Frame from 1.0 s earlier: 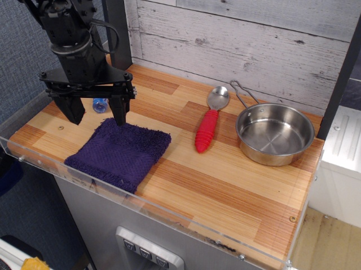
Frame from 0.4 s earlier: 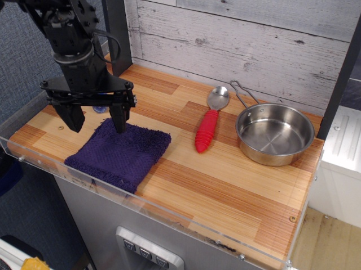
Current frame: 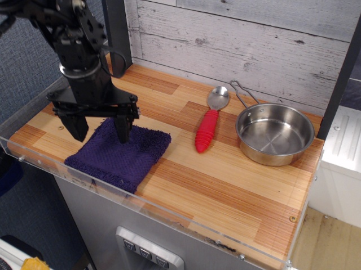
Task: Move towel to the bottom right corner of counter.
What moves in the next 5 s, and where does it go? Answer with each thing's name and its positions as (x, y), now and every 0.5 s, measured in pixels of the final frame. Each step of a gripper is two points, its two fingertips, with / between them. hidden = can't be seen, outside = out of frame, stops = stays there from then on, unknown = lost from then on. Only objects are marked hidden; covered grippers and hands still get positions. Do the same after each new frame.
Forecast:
purple towel: (119, 155) (119, 155) (124, 157) (137, 162) (153, 170) (192, 185) (222, 195) (237, 200) (240, 201) stops
spoon with red handle: (211, 119) (211, 119) (211, 119) (211, 119) (211, 119) (215, 119) (221, 119) stops
black robot gripper: (81, 141)/(124, 142) (89, 153)/(130, 155) (99, 160)/(140, 164) (112, 165)/(153, 169) (127, 173)/(169, 178) (167, 183)/(210, 190) (194, 191)/(239, 203) (207, 200)/(254, 216) (210, 177)/(261, 192) (204, 155)/(258, 169) (192, 150)/(247, 165)

